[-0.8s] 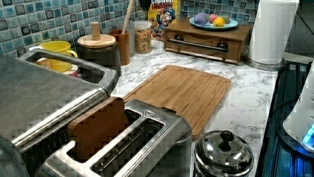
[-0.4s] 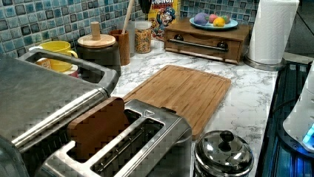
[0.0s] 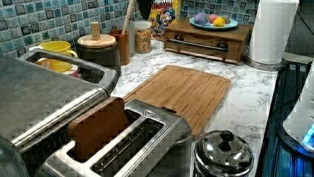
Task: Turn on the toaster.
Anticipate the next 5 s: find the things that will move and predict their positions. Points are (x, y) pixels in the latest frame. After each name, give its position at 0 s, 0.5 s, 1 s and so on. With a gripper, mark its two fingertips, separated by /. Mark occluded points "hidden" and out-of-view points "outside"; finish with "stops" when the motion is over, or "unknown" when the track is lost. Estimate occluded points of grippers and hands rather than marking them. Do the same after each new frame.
brown toy bread slice: (98, 130) (98, 130) (98, 130) (98, 130) (98, 130) (98, 130) (98, 130) (98, 131) (100, 135) (102, 145) (103, 148)
black robot gripper: (144, 20)/(146, 19) (148, 45)/(150, 44) (152, 69)/(155, 68) (166, 85)/(168, 84) (170, 100)/(172, 98) (163, 101)/(166, 99) (168, 106)/(171, 104) (171, 115)/(173, 113) (170, 120)/(172, 118) (168, 128)/(170, 126) (167, 129)/(169, 127)

